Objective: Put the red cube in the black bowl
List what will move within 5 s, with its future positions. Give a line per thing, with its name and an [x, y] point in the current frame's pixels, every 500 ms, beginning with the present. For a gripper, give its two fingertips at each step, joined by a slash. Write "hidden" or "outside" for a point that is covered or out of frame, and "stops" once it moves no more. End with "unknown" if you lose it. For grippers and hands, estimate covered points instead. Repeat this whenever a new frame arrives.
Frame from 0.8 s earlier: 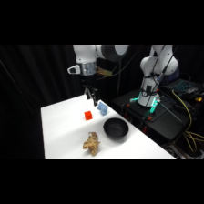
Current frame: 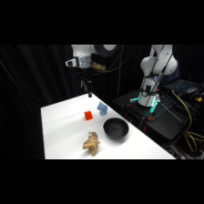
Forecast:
red cube: [88, 115] [88, 115] [88, 115] [88, 115] [88, 115] [88, 116] [89, 114] [90, 110] [92, 107] [104, 111] [112, 120]
robot gripper: [90, 97]/[86, 91] [87, 99]/[84, 94] [86, 103]/[83, 98] [88, 110]/[85, 104] [90, 114]/[86, 108] [90, 117]/[87, 112] [90, 116]/[88, 112] [91, 111]/[89, 108] [93, 108]/[91, 105] [106, 113]/[103, 109] [116, 121]/[110, 116]

